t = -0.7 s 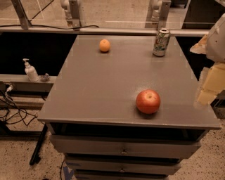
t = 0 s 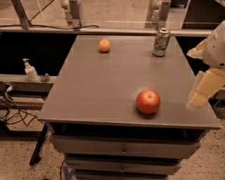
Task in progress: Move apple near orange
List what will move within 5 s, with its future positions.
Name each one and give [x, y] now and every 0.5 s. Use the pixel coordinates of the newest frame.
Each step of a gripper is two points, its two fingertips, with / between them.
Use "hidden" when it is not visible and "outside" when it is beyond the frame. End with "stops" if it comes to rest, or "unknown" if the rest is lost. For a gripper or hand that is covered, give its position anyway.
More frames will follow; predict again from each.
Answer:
red apple: [148, 102] [148, 102] [148, 102] [148, 102] [147, 102] [146, 101] [147, 85] [147, 69] [142, 61] [135, 55] [124, 51]
robot gripper: [191, 108]/[188, 54] [172, 113]/[173, 64] [154, 119]/[159, 73] [139, 124]/[147, 81] [136, 119]/[142, 86] [134, 110]/[139, 87] [136, 93]/[140, 72] [135, 76]/[140, 58] [130, 69]/[135, 51] [123, 62]/[129, 44] [113, 57]/[118, 41]

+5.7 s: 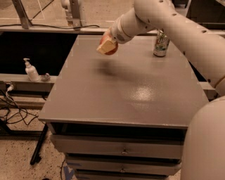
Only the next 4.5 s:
red apple: [109, 45] [111, 45] [112, 46] [113, 48] [114, 49] stops
robot gripper: [98, 51]/[104, 36] [101, 50]/[105, 37] [103, 51]/[107, 39] [104, 53]/[108, 40] [104, 54]/[108, 41] [105, 56]/[110, 40] [105, 60]/[113, 37] [113, 58]/[124, 32] [127, 55]/[139, 27] [139, 53]/[150, 24]

